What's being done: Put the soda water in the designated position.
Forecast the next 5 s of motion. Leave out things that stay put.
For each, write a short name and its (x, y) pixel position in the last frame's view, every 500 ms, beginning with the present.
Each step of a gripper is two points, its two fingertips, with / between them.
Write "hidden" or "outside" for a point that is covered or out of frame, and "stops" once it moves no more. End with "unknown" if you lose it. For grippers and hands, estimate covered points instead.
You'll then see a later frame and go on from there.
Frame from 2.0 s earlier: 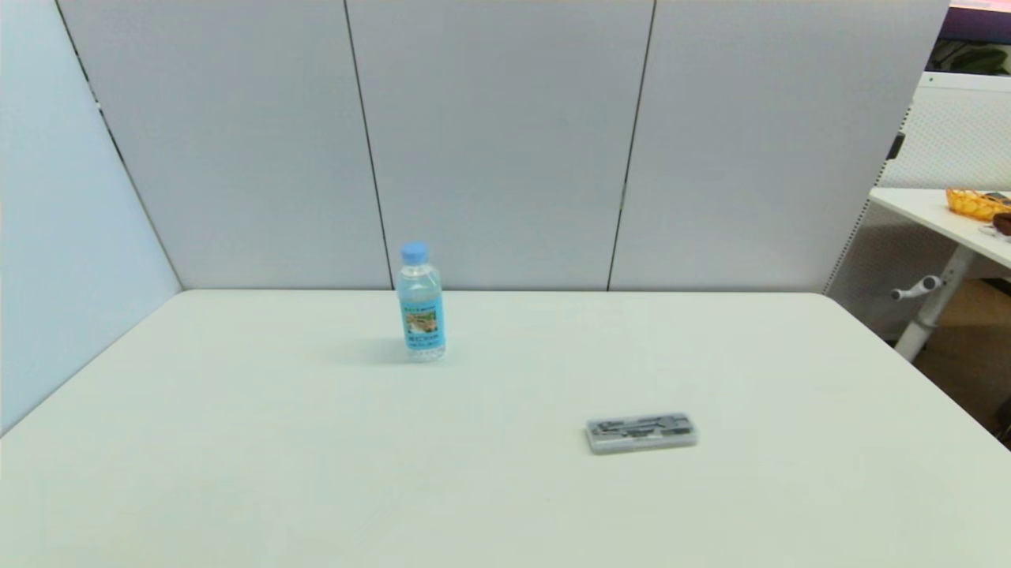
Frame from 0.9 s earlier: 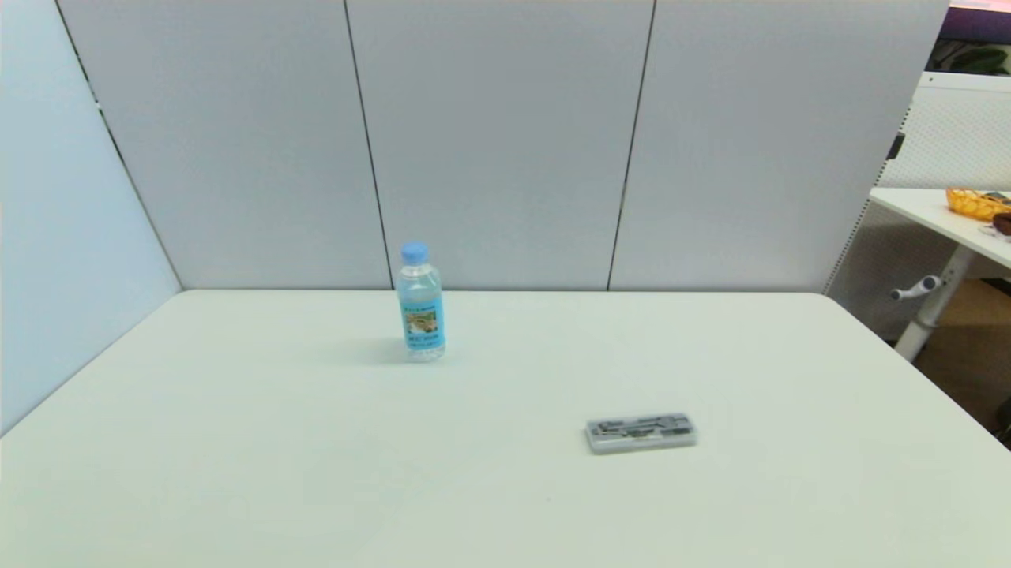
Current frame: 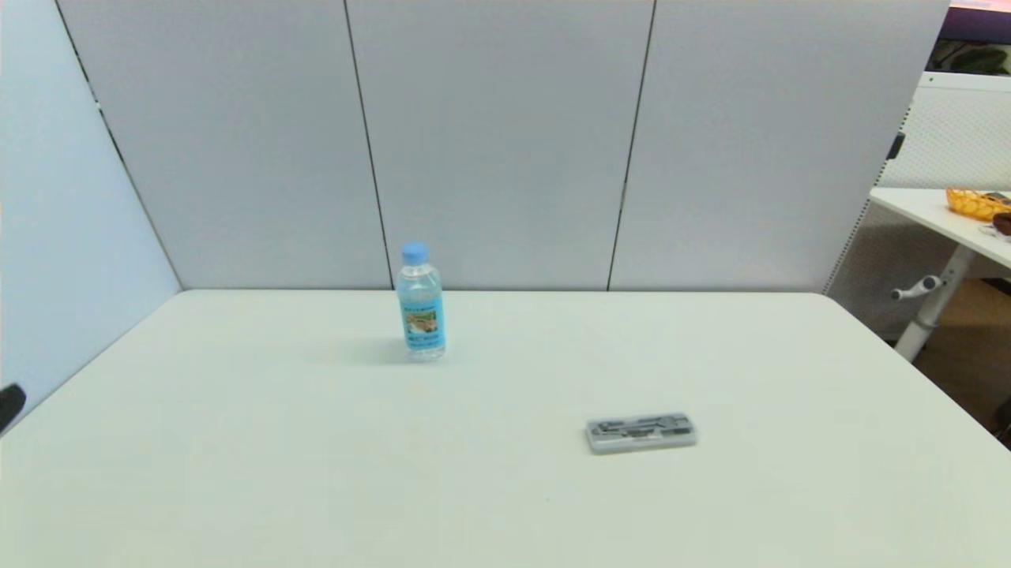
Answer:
robot's left gripper: outside (108, 226)/(231, 249) (237, 237)/(347, 257) (322, 251)/(420, 263) (354, 287)/(444, 298) (379, 285)/(462, 292) (381, 290)/(460, 294) (386, 290)/(458, 292) (396, 294)/(463, 297) (400, 286)/(463, 288) (396, 279)/(460, 280)

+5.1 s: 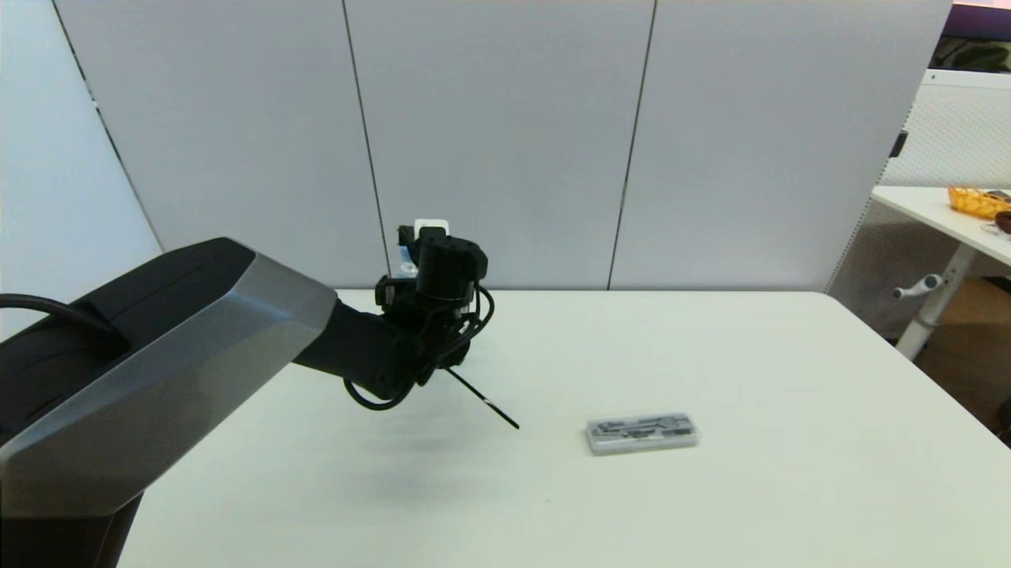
robot's left gripper: (396, 277)/(460, 278) (409, 270)/(448, 270) (409, 270)/(447, 270) (410, 257)/(448, 257) (435, 247)/(474, 249) (490, 245)/(534, 250) (548, 244)/(596, 252) (577, 251)/(624, 261) (582, 274)/(625, 284) (573, 290)/(608, 298) (571, 288)/(603, 296)

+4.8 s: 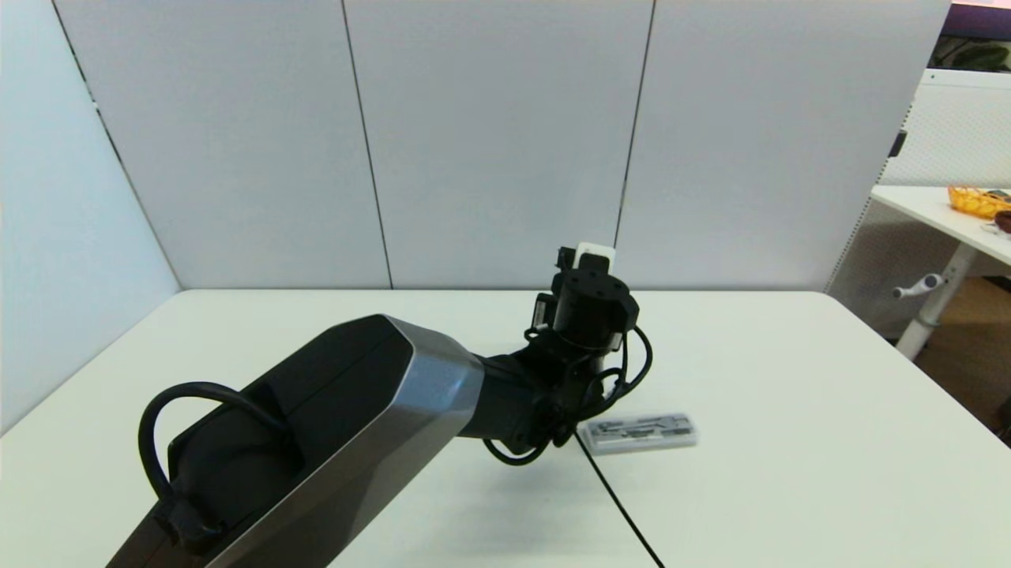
robot's left gripper: (572, 290)/(604, 298) (569, 282)/(601, 289) (568, 276)/(601, 283) (564, 289)/(597, 297) (560, 293)/(598, 302) (551, 289)/(607, 302) (539, 287)/(603, 303) (509, 288)/(583, 309) (506, 300)/(590, 327) (414, 278)/(498, 303) (322, 231)/(401, 249)

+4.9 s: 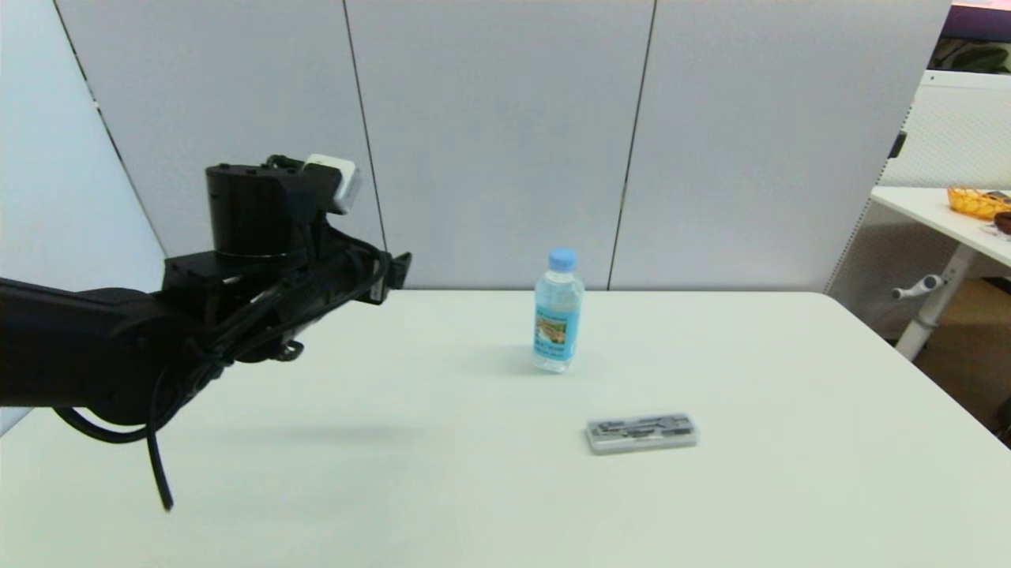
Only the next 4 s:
robot's left gripper: (335, 237)/(414, 257) (234, 222)/(313, 239) (95, 234)/(208, 250) outside/(45, 378) outside outside outside stops

